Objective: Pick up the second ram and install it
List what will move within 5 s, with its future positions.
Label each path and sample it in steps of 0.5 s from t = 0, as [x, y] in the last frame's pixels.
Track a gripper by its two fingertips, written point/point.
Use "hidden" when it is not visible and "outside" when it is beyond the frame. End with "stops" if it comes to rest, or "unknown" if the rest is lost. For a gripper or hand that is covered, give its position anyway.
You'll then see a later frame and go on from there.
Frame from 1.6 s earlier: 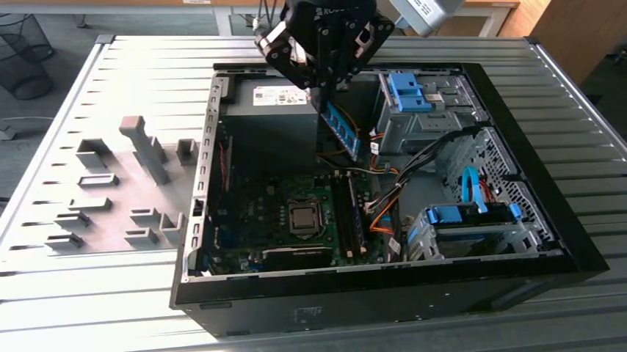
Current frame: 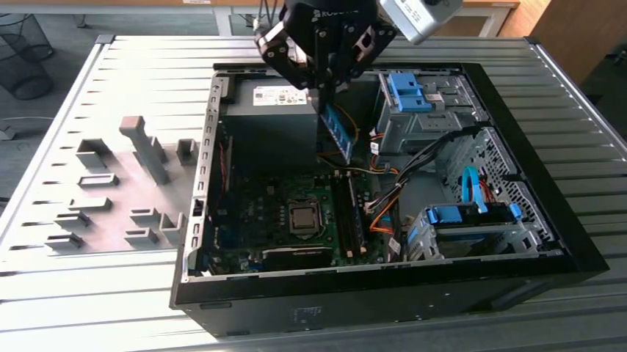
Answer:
blue RAM stick: [331, 125] [332, 127] [332, 130] [333, 132] [334, 134] [336, 137] [337, 138] [338, 138] [338, 138] [341, 144] [345, 151]
gripper: [323, 113]/[320, 114] [323, 115]/[320, 116] [324, 118]/[320, 118] [328, 121]/[324, 121] [335, 125]/[331, 125] [335, 128]/[332, 128] [336, 128]/[332, 129] [336, 129]/[332, 129] [336, 129]/[333, 129] [343, 132]/[339, 132] [343, 136]/[339, 137]

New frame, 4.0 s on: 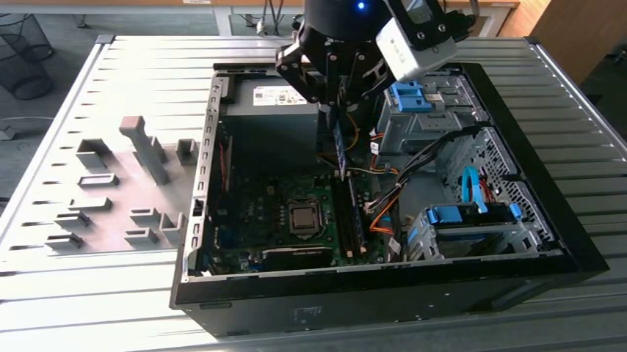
blue RAM stick: [338, 138] [341, 144] [345, 151] [347, 157] [347, 163] [347, 166] stops
gripper: [336, 129]/[333, 129] [343, 132]/[339, 132] [343, 136]/[339, 137] [344, 141]/[341, 142] [343, 146]/[340, 146] [342, 150]/[339, 150] stops

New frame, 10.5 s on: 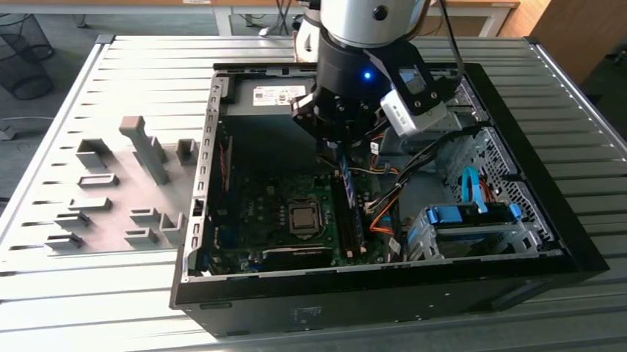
blue RAM stick: [347, 177] [346, 181] [346, 185] [346, 188] [346, 189] [346, 189] [346, 189] [347, 190] [346, 194] [346, 198] [345, 199]
gripper: [342, 160]/[339, 160] [341, 164]/[338, 165] [340, 168]/[337, 169] [340, 171]/[337, 171] [340, 171]/[337, 171] [340, 171]/[337, 171] [341, 171]/[338, 171] [341, 172]/[338, 173] [341, 176]/[338, 176] [341, 180]/[338, 180] [340, 183]/[337, 183]

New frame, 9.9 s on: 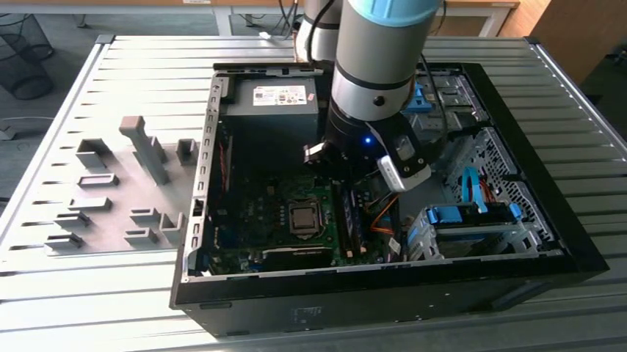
gripper: [344, 194]/[342, 194] [344, 197]/[341, 198] [343, 201]/[340, 201] stops

